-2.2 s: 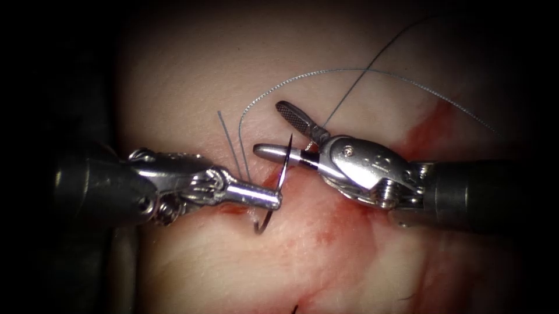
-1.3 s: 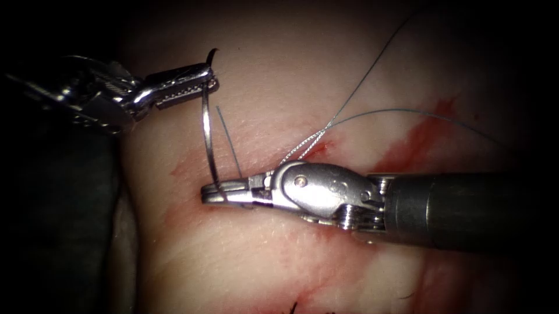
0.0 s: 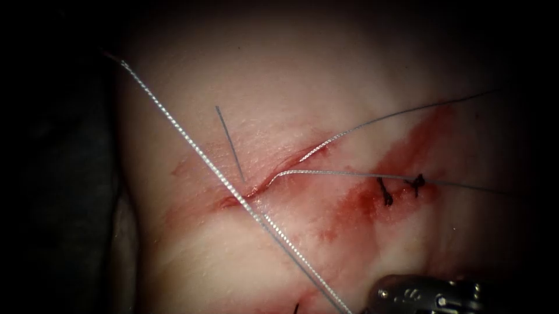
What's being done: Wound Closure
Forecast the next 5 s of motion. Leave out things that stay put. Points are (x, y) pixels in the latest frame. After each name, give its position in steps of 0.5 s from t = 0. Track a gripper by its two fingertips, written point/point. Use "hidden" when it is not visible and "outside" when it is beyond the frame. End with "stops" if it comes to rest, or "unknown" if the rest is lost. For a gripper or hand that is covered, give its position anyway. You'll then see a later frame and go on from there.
curved suture needle: hidden hidden hidden hidden (138, 64) (128, 60) (126, 59) (131, 60) (132, 60) (134, 61) (137, 64)
braided blue-grey suture thread: (293, 179) (307, 175) (325, 167) (313, 172) (316, 177) (321, 179) (319, 179) (332, 179) (348, 177) (344, 174) (356, 169)
right gripper: outside outside outside outside (330, 169)/(329, 228) (301, 200)/(297, 236) (279, 208)/(265, 241) (267, 202)/(253, 231) (301, 203)/(298, 210) (396, 188)/(393, 195) outside

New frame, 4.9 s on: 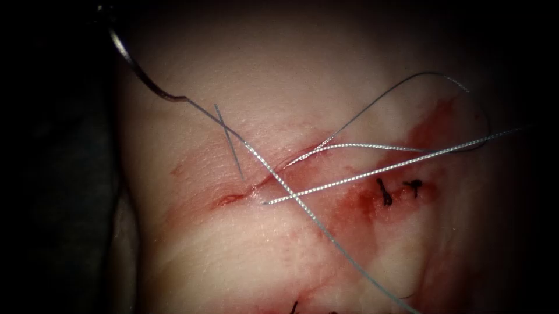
curved suture needle: (137, 65) (134, 64) (106, 96) (77, 127) (86, 172) (130, 212) (140, 217) (140, 219) (142, 221) (149, 221) (155, 222)
braided blue-grey suture thread: (358, 170) (348, 166) (342, 170) (336, 174) (339, 178) (349, 179) (349, 180) (349, 182) (347, 180) (336, 183) (329, 186)
left gripper: (107, 9)/(110, 17) (106, 9)/(108, 17) (79, 35)/(80, 43) (52, 61)/(51, 69) (74, 123)/(71, 131) (135, 196)/(132, 204) (144, 204)/(141, 211) (144, 206)/(141, 213) (147, 208)/(144, 215) (155, 208)/(152, 215) (161, 207)/(157, 215)
right gripper: outside outside outside outside (300, 182)/(299, 240) (271, 201)/(278, 245) (268, 195)/(278, 235) (274, 200)/(275, 211) (311, 183)/(311, 191) (417, 131)/(418, 138) outside

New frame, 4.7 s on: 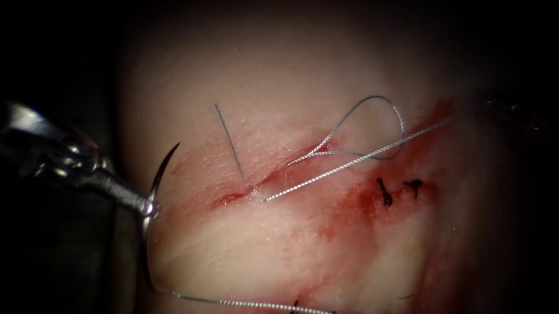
braided blue-grey suture thread: (332, 185) (328, 188) (326, 195) (326, 192) (326, 201) (326, 215) (328, 205) stops
left gripper: (158, 208)/(155, 215) (162, 207)/(159, 215) (162, 207)/(159, 215) (165, 209)/(161, 216) (166, 209)/(162, 217) (166, 210)/(163, 217) (169, 211)/(165, 219) stops
right gripper: (459, 111)/(460, 117) outside outside (328, 180)/(325, 237) (272, 207)/(275, 262) (268, 235)/(268, 285) (296, 222)/(292, 271) (275, 236)/(273, 268) (242, 208)/(242, 231) (268, 184)/(268, 227) (277, 197)/(277, 227)

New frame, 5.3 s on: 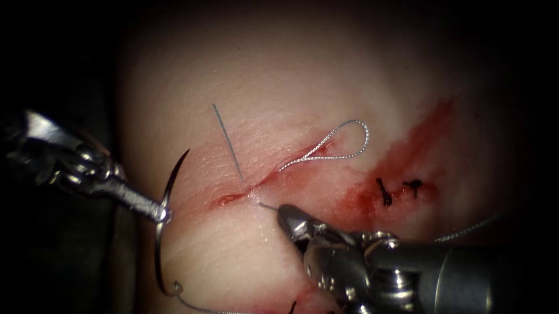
curved suture needle: (162, 225) (162, 225) (162, 225) (162, 225) (162, 225) (162, 225) (162, 226) (162, 226) (163, 226) (199, 249) (307, 288)
braided blue-grey suture thread: (328, 214) (315, 196) (320, 188) (324, 186) (326, 185) stops
left gripper: (170, 213)/(167, 221) (170, 213)/(167, 221) (170, 213)/(167, 221) (171, 213)/(167, 221) (171, 214)/(168, 222) (171, 214)/(168, 222) (172, 215)/(169, 223) (172, 215)/(169, 223) (173, 216)/(169, 224) (207, 243)/(204, 250) (298, 300)/(290, 305)
right gripper: (279, 208)/(279, 216) (355, 160)/(353, 167) (436, 114)/(434, 122) (468, 103)/(467, 110) (487, 98)/(487, 105) (487, 100)/(487, 107) (487, 102)/(487, 109) (487, 103)/(487, 110) (487, 104)/(487, 111) outside (522, 143)/(492, 198)

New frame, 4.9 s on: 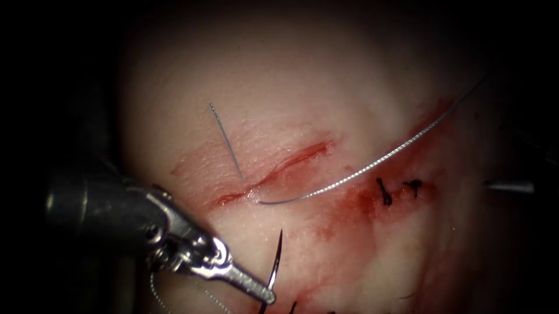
curved suture needle: (268, 294) (423, 269) (422, 268) (421, 268) (420, 268) (420, 268) (420, 268) (420, 268) (420, 268) (420, 268) hidden
braided blue-grey suture thread: (327, 186) (337, 187) (335, 189) (333, 190) (332, 192) (332, 192) (332, 192) (332, 192) (332, 192) (319, 189) (287, 182)
left gripper: (274, 296)/(271, 303) (381, 297)/(357, 297) (427, 212)/(411, 215) (474, 127)/(465, 132) (512, 59)/(507, 66) outside outside (496, 54)/(462, 66) (492, 63)/(476, 74) (448, 69)/(443, 74) (346, 66)/(344, 72)
right gripper: (520, 133)/(485, 186) (528, 173)/(515, 233) outside outside outside outside outside outside outside outside outside

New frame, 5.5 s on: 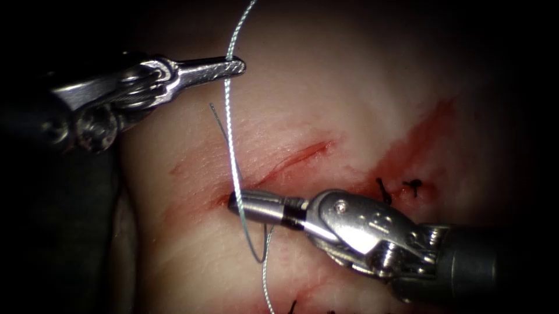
braided blue-grey suture thread: (254, 174) (266, 167) (278, 159) (282, 157) (287, 161) (285, 159) (283, 159) (284, 162) (283, 164) (282, 166) (282, 168)
left gripper: (245, 63)/(245, 70) (231, 108)/(233, 115) (218, 152)/(222, 160) (205, 168)/(208, 177) (216, 185)/(220, 194) (223, 186)/(226, 195) (218, 176)/(221, 186) (217, 179)/(220, 188) (211, 184)/(214, 192) (203, 196)/(206, 205) (200, 208)/(203, 216)
right gripper: (231, 196)/(229, 205) (223, 172)/(220, 181) (216, 148)/(211, 157) (239, 126)/(234, 135) (236, 134)/(232, 144) (209, 188)/(207, 200) (202, 223)/(205, 234) (203, 219)/(205, 228) (205, 203)/(204, 212) (210, 188)/(209, 196) (216, 175)/(214, 183)

